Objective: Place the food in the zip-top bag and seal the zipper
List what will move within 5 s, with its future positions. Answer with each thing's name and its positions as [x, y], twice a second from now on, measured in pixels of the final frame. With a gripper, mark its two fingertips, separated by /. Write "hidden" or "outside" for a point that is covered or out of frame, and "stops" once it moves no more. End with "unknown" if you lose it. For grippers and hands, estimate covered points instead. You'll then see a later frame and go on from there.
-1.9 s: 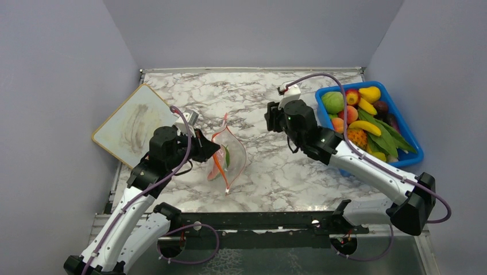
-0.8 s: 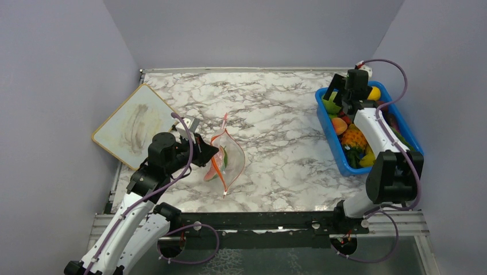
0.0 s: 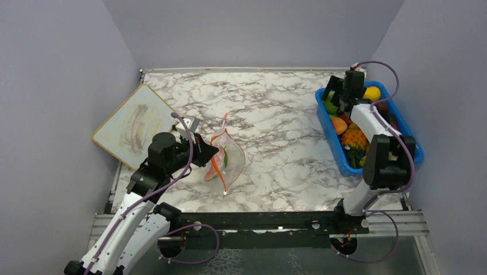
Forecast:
green cabbage: [333, 103] [333, 103] [334, 103] [332, 103] [313, 100] [282, 114] [255, 137] [236, 154] stops
robot's right gripper: [325, 96]/[345, 104] [327, 97]/[343, 102] [330, 98]/[344, 103] [330, 97]/[345, 101] [311, 96]/[326, 98] [281, 110]/[293, 106] [259, 136]/[264, 129] [238, 155]/[241, 147] [235, 155]/[241, 147] stops

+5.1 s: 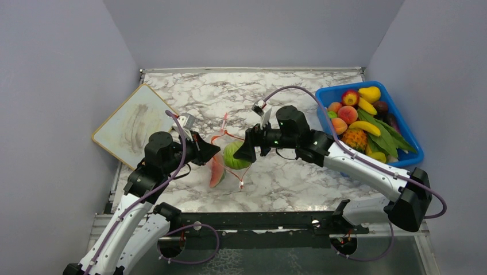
clear zip-top bag with orange zipper: [228, 159] [227, 158] [226, 158] [226, 158] [224, 159] [224, 159] [223, 156] [222, 150] [221, 154] [221, 160] [219, 161]
watermelon slice: [217, 170] [213, 169] [212, 168] [211, 167] [207, 165] [207, 164] [212, 158] [222, 146] [214, 153] [209, 158] [208, 158]
green cabbage: [237, 155] [237, 157] [231, 164] [225, 170] [217, 171] [217, 172] [218, 169] [220, 164] [215, 167] [212, 170] [212, 170]
robot's left gripper: [219, 147]/[220, 147] [219, 147]/[220, 147] [220, 147]/[220, 147] [220, 147]/[220, 147] [220, 147]/[220, 147] [220, 147]/[220, 147] [218, 142]/[218, 142] [209, 134]/[209, 134] [212, 144]/[212, 144] [217, 150]/[217, 150] [218, 149]/[218, 149]
robot's right gripper: [234, 155]/[245, 145] [235, 156]/[246, 147] [229, 162]/[240, 155] [225, 159]/[237, 151] [235, 153]/[243, 147] [242, 170]/[252, 165] [241, 156]/[241, 155] [240, 151]/[240, 150] [240, 164]/[241, 164] [241, 155]/[253, 151] [269, 120]/[285, 119]

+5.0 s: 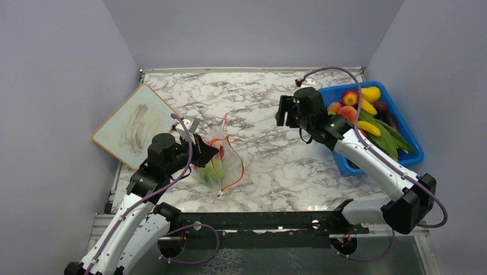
orange peach: hidden [338, 125] [338, 125] [339, 126] [339, 126] [338, 122] [335, 117] [317, 118] [270, 143] [238, 164] [232, 169]
robot's right gripper: [277, 116]/[293, 116] [321, 104]/[337, 106] [333, 108]/[350, 114] [334, 116]/[348, 129] [334, 120]/[345, 132] [335, 120]/[346, 132] [337, 109]/[350, 120] [312, 110]/[326, 115] [263, 140]/[274, 136] [230, 166]/[240, 158] [224, 160]/[236, 152]

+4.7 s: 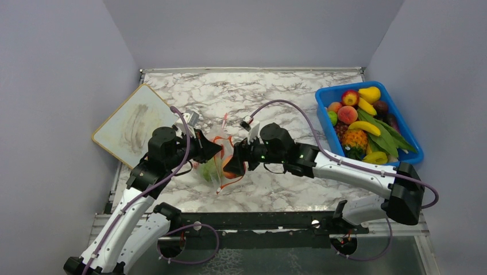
orange peach: [232, 168] [232, 169] [231, 170] [231, 171] [229, 172] [228, 174] [223, 175] [217, 175] [221, 180] [230, 178] [231, 178]
robot's right gripper: [225, 168]/[235, 159] [222, 156]/[235, 148] [222, 154]/[237, 145] [235, 153]/[245, 149] [243, 155]/[243, 154] [240, 160]/[251, 155] [231, 151]/[232, 151] [236, 153]/[237, 153] [240, 160]/[241, 160] [251, 140]/[263, 136] [284, 106]/[300, 105]

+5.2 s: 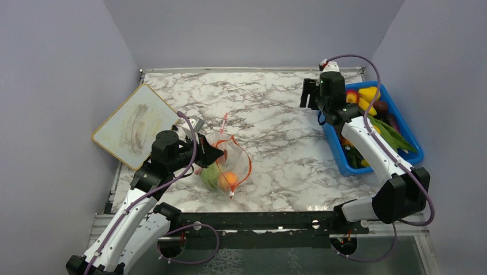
pink-orange peach: hidden hidden [348, 115] [348, 115] [348, 115] [347, 114] [342, 109] [333, 101] [299, 123] [264, 145] [242, 158]
robot's right gripper: [303, 97]/[320, 98] [331, 98]/[351, 102] [338, 101]/[359, 106] [339, 107]/[359, 112] [340, 111]/[357, 114] [340, 110]/[357, 114] [342, 102]/[360, 106] [325, 93]/[343, 96] [282, 112]/[296, 109] [259, 144]/[266, 136] [239, 163]/[244, 153]

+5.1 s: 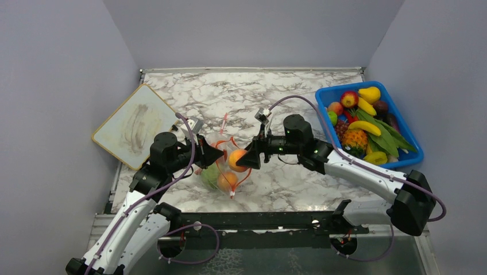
pink-orange peach: [239, 160] [234, 155] [228, 159] [228, 160] [222, 154] stops
robot's right gripper: [237, 163]/[243, 152] [230, 157]/[239, 145] [222, 158]/[236, 152] [220, 157]/[238, 152] [221, 153]/[238, 146] [235, 138]/[249, 131] [286, 103]/[302, 102] [332, 97]/[354, 100] [340, 99]/[361, 103] [339, 100]/[358, 103] [341, 101]/[357, 103]

